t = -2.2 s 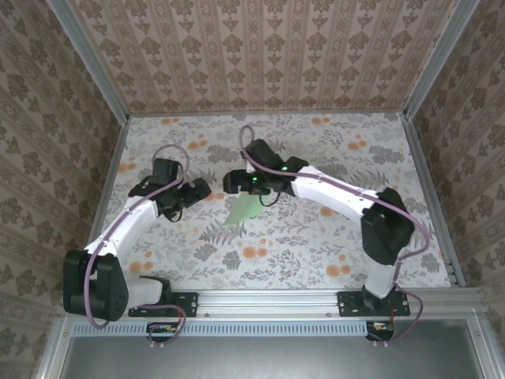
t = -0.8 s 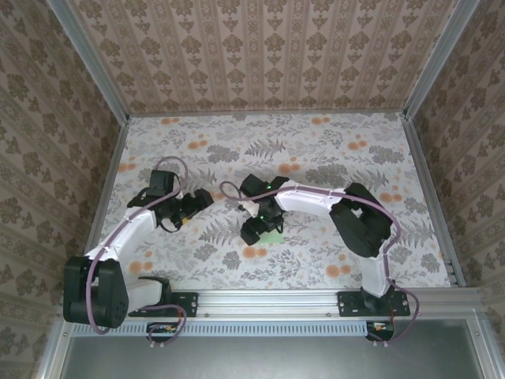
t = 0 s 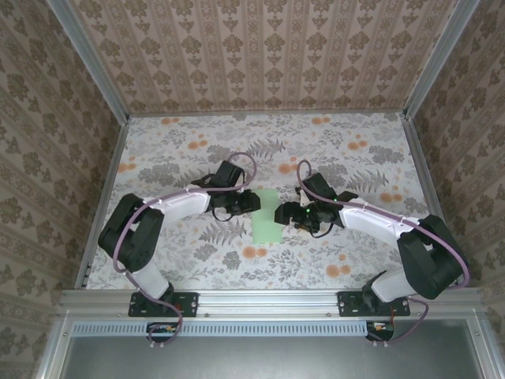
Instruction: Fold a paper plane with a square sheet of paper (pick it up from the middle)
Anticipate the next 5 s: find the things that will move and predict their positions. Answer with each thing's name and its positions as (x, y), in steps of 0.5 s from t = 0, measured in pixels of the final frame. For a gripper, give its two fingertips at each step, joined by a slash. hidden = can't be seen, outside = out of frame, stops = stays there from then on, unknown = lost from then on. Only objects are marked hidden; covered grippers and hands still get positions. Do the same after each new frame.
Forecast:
robot's right gripper: (276, 221)/(294, 226) (276, 225)/(290, 231) (277, 232)/(287, 236) (271, 236)/(281, 240) (267, 227)/(276, 232) (269, 228)/(276, 232) (278, 233)/(281, 235) (281, 236)/(284, 239) (286, 241)/(286, 242) (286, 241)/(286, 242) (276, 227)/(277, 227)

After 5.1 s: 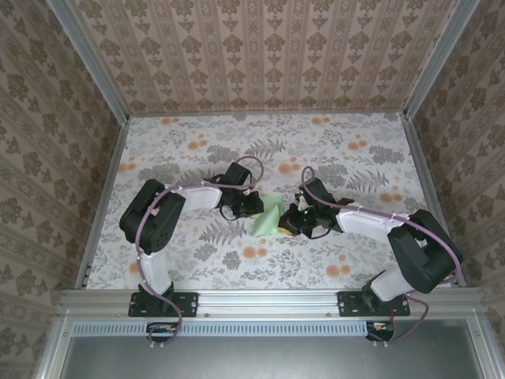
robot's left gripper: (260, 212)/(262, 212) (267, 211)/(269, 211) (269, 228)/(271, 227) (270, 226)/(272, 226) (260, 212)/(262, 212) (259, 215)/(261, 215) (259, 215)/(261, 215) (259, 215)/(261, 215) (259, 215)/(261, 215) (259, 215)/(261, 215) (246, 207)/(253, 204)
robot's right gripper: (278, 228)/(278, 228) (284, 237)/(285, 237) (287, 239)/(287, 239) (280, 230)/(280, 230) (276, 230)/(276, 230) (267, 226)/(267, 227) (266, 227)/(266, 227) (265, 227)/(266, 227) (265, 227)/(265, 228) (263, 227)/(264, 228) (258, 223)/(265, 228)

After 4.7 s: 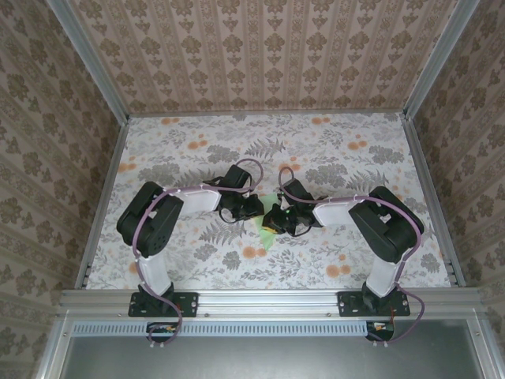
robot's left gripper: (259, 215)/(262, 214) (239, 204)/(247, 201) (250, 213)/(253, 212) (259, 221)/(259, 221) (260, 224)/(260, 224) (259, 226)/(259, 226) (258, 226)/(259, 226) (259, 226)/(259, 226) (257, 223)/(259, 222) (267, 231)/(269, 230) (271, 236)/(273, 236)
robot's right gripper: (263, 227)/(265, 228) (257, 223)/(265, 228) (264, 227)/(266, 228) (265, 228)/(266, 228) (266, 228)/(266, 228) (266, 228)/(266, 228) (269, 223)/(269, 223) (276, 228)/(276, 228) stops

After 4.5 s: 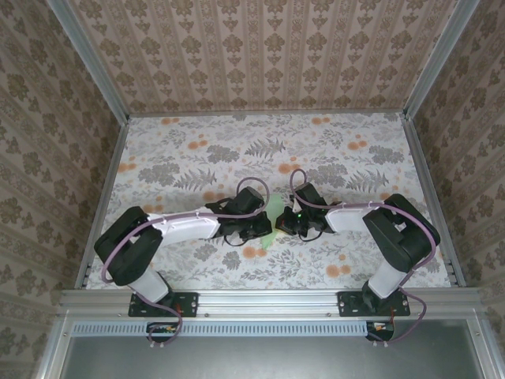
robot's left gripper: (267, 231)/(269, 230) (271, 236)/(273, 236) (270, 239)/(271, 238) (269, 240)/(271, 240) (265, 248)/(266, 248) (262, 242)/(264, 242) (264, 239)/(265, 239) (264, 242)/(264, 242) (263, 242)/(263, 242) (267, 240)/(267, 240) (264, 243)/(264, 243)

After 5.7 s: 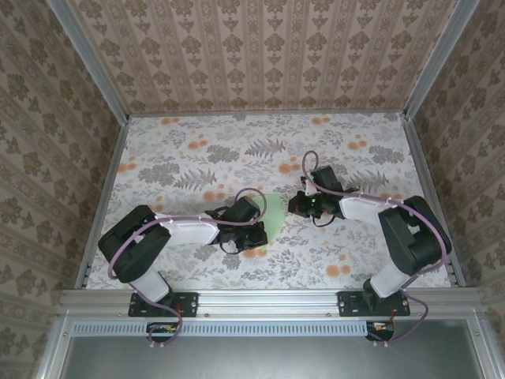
light green paper sheet: (270, 217) (270, 217) (268, 218) (267, 218) (267, 218) (267, 218) (267, 218) (266, 218) (269, 218) (275, 219) (282, 220)
robot's left gripper: (264, 243)/(264, 243) (264, 243)/(264, 243) (250, 236)/(251, 236) (257, 221)/(259, 221) (252, 223)/(252, 223) (252, 223)/(252, 223) (252, 223)/(252, 223) (252, 223)/(252, 223) (247, 221)/(254, 219) (238, 211)/(261, 211) (248, 217)/(269, 230)
robot's right gripper: (287, 210)/(287, 210) (276, 226)/(276, 226) (280, 215)/(283, 217) (277, 214)/(289, 222) (275, 216)/(287, 225) (272, 220)/(282, 228) (272, 221)/(281, 228) (268, 217)/(275, 223) (270, 221)/(270, 222) (282, 220)/(282, 220) (285, 222)/(285, 223)

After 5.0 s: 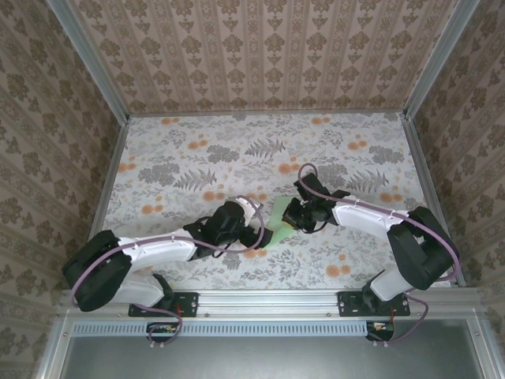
robot's left gripper: (249, 217)/(269, 230) (261, 221)/(277, 237) (268, 224)/(275, 232) (271, 227)/(273, 229) (273, 226)/(273, 227) (273, 231)/(274, 231) (275, 227)/(276, 227) (274, 226)/(277, 226) (266, 224)/(273, 224) (268, 225)/(272, 225) (272, 227)/(275, 227)
robot's right gripper: (285, 222)/(285, 223) (282, 221)/(282, 221) (283, 219)/(283, 219) (279, 211)/(291, 222) (290, 208)/(303, 216) (284, 217)/(293, 222) (280, 217)/(289, 222) (278, 217)/(288, 223) stops

